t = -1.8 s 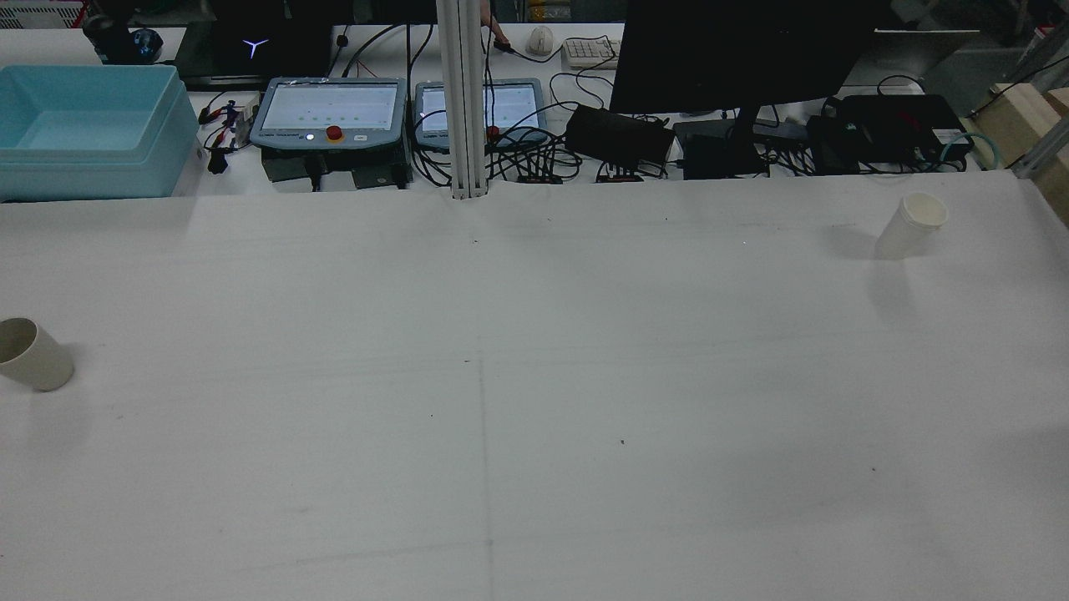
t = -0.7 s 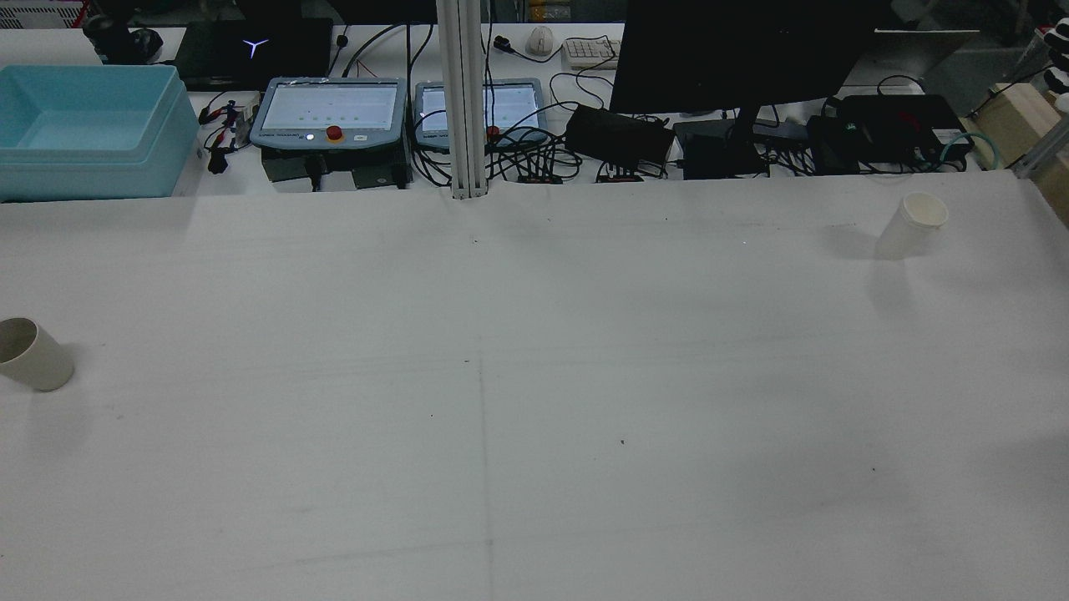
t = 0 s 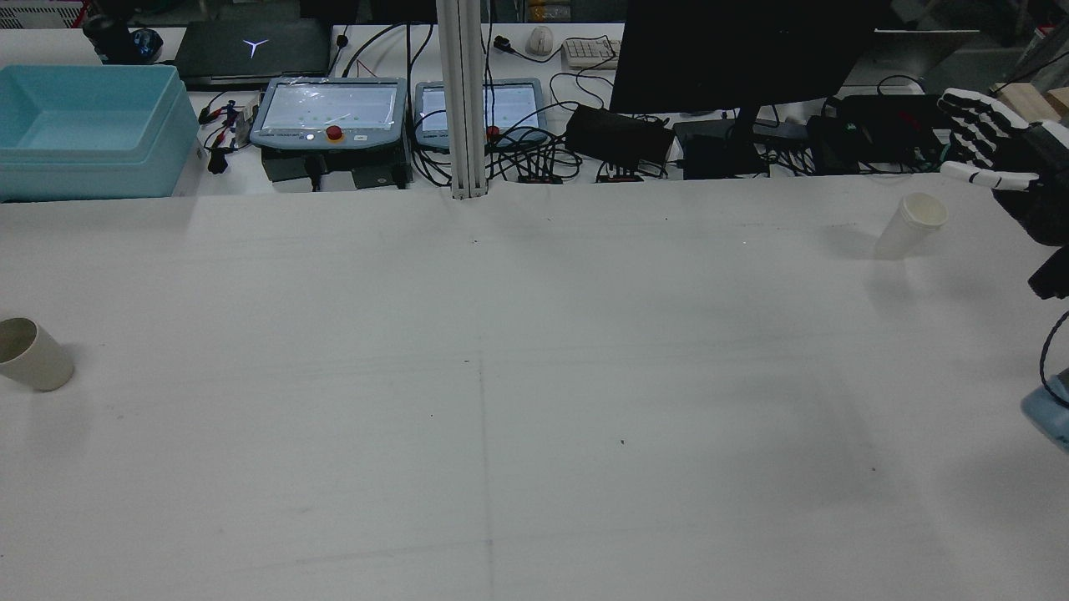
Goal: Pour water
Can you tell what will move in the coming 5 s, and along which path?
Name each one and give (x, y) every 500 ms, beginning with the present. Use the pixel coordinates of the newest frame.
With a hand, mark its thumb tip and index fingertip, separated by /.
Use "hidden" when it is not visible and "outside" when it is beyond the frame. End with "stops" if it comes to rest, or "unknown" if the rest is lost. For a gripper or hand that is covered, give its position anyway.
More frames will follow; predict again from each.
beige paper cup: (32, 354) (32, 354) (32, 354) (32, 354) (32, 354) (32, 352) (33, 348) (29, 340) (35, 319) (49, 298) (55, 289)
left robot hand: outside outside outside outside (3, 401)/(11, 268) (18, 399)/(30, 279) (41, 386)/(49, 305) (58, 369)/(61, 319) (70, 345)/(71, 300) (87, 324)/(87, 278) (96, 318)/(95, 269)
right robot hand: (942, 167)/(944, 92) (933, 180)/(932, 106) (926, 185)/(924, 112) (922, 188)/(921, 113) (920, 190)/(920, 114) (916, 195)/(916, 118) (919, 197)/(918, 123) (922, 199)/(921, 126) (1006, 170)/(1002, 115) outside outside

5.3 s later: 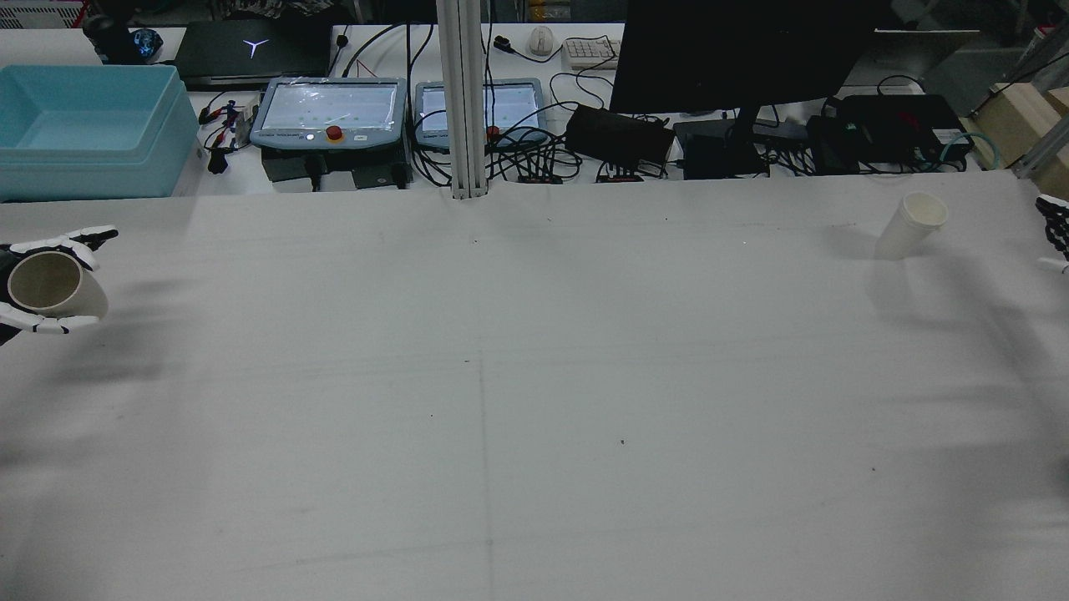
beige paper cup: (57, 287) (53, 289) (53, 290) (53, 290) (53, 290) (52, 290) (52, 289) (52, 289) (53, 288) (82, 287) (172, 293)
white paper cup: (910, 225) (910, 225) (910, 225) (910, 225) (910, 225) (911, 225) (910, 225) (904, 231) (895, 237) (862, 190) (799, 117)
left robot hand: (99, 319)/(97, 267) (95, 322)/(94, 267) (95, 326)/(94, 268) (94, 325)/(92, 269) (94, 326)/(91, 269) (93, 328)/(90, 268) (92, 329)/(90, 265) (92, 332)/(90, 265) (93, 332)/(92, 265) (119, 333)/(121, 264) (202, 346)/(210, 274)
right robot hand: (1039, 260)/(1037, 197) (982, 264)/(989, 201) (963, 270)/(972, 213) (946, 263)/(956, 213) (935, 253)/(947, 206) (928, 245)/(944, 196) (916, 238)/(934, 189) (892, 245)/(913, 199) (880, 244)/(898, 200) (840, 191)/(862, 148) (767, 118)/(800, 67)

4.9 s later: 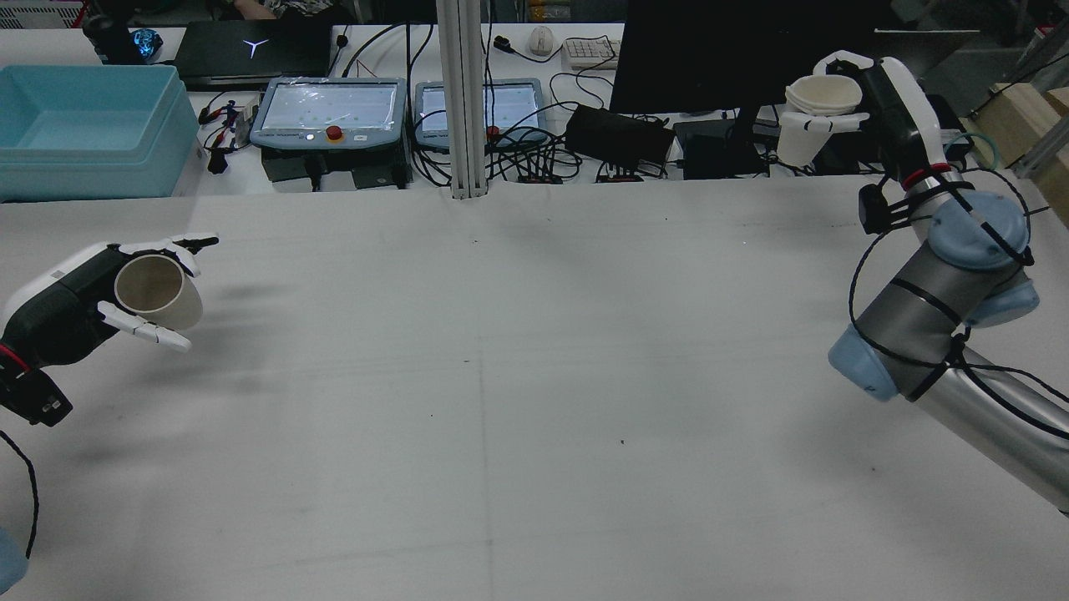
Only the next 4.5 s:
beige paper cup: (159, 292) (268, 302) (377, 312) (402, 305) (382, 276) (285, 264) (123, 290) (40, 311) (29, 329) (18, 346)
white paper cup: (813, 119) (697, 105) (581, 91) (493, 184) (527, 213) (698, 132) (953, 94) (1002, 180) (970, 258) (940, 332)
left robot hand: (189, 346)/(197, 272) (295, 349)/(305, 289) (400, 352)/(414, 306) (422, 344)/(437, 300) (406, 319)/(417, 267) (307, 314)/(321, 246) (138, 341)/(159, 266) (45, 366)/(72, 286) (26, 380)/(58, 302) (7, 394)/(45, 317)
right robot hand: (782, 119)/(815, 70) (660, 112)/(690, 48) (538, 106)/(565, 25) (455, 204)/(470, 129) (493, 241)/(505, 170) (657, 134)/(686, 78) (934, 73)/(957, 33) (1013, 137)/(1025, 104) (1002, 181)/(1014, 124) (991, 224)/(1004, 144)

